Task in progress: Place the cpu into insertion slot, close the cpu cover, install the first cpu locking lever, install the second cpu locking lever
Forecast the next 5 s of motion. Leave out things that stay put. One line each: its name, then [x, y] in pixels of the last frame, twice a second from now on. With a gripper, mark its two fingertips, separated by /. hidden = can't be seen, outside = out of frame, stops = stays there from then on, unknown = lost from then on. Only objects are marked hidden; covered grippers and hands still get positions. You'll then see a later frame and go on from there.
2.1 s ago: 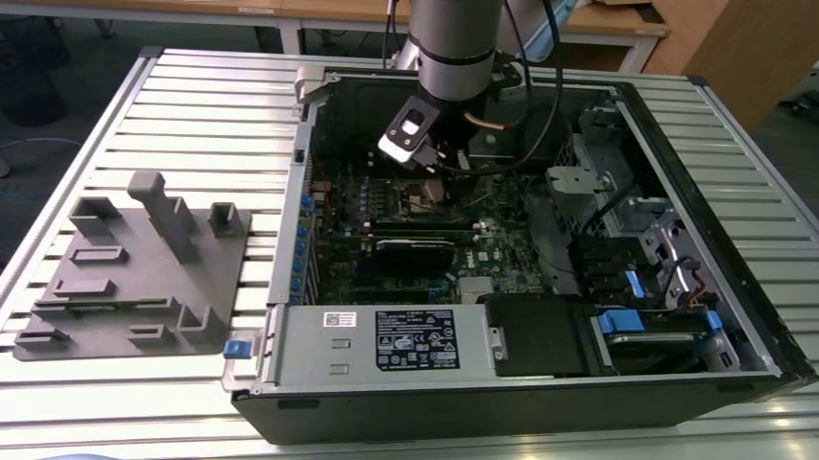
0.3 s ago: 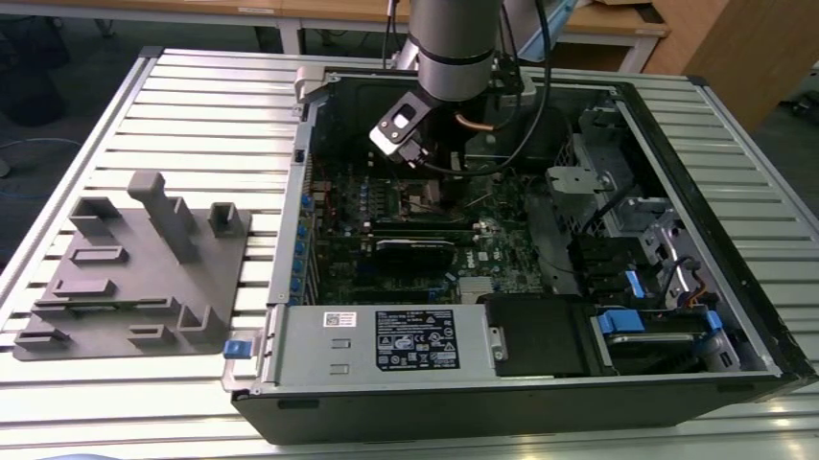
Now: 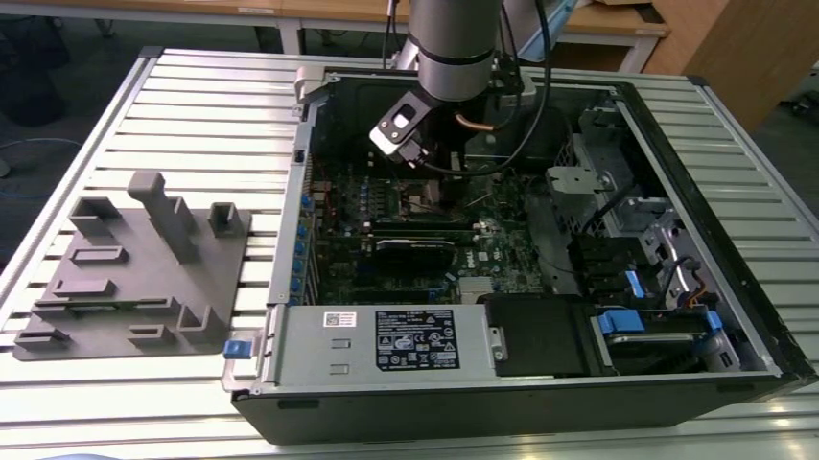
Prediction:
gripper: [446, 210]/[442, 186] [442, 211]/[438, 187] [442, 210]/[438, 187] [439, 210]/[435, 186] [437, 211]/[435, 187] [436, 212]/[434, 187] stops

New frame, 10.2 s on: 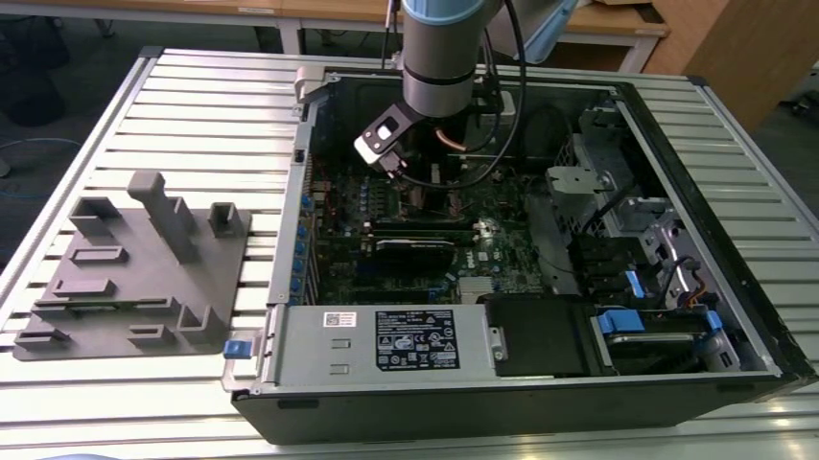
gripper: [429, 217]/[427, 193] [429, 218]/[427, 191] [429, 216]/[427, 189] [430, 211]/[428, 184] [430, 209]/[428, 182] [430, 209]/[428, 182] [430, 208]/[429, 184] [430, 202]/[429, 191] stops

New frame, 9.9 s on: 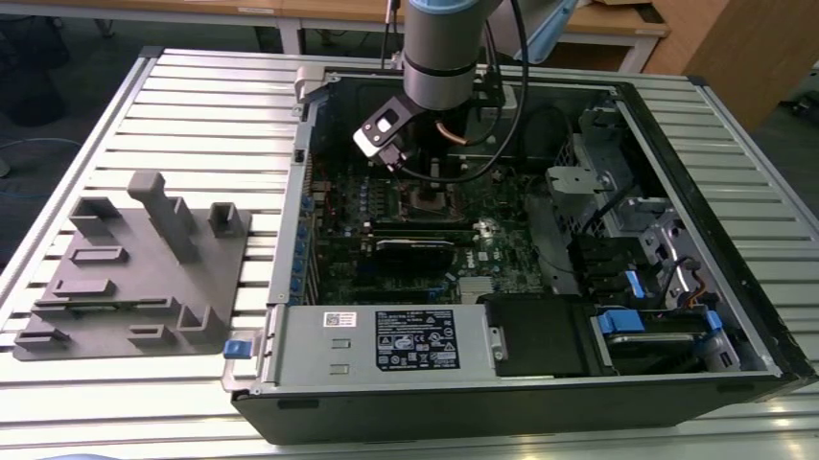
gripper: [427, 202]/[427, 202] [427, 202]/[427, 202] [427, 202]/[427, 202] [428, 201]/[428, 201] [428, 197]/[428, 197] [429, 192]/[429, 192] [430, 189]/[430, 189] stops

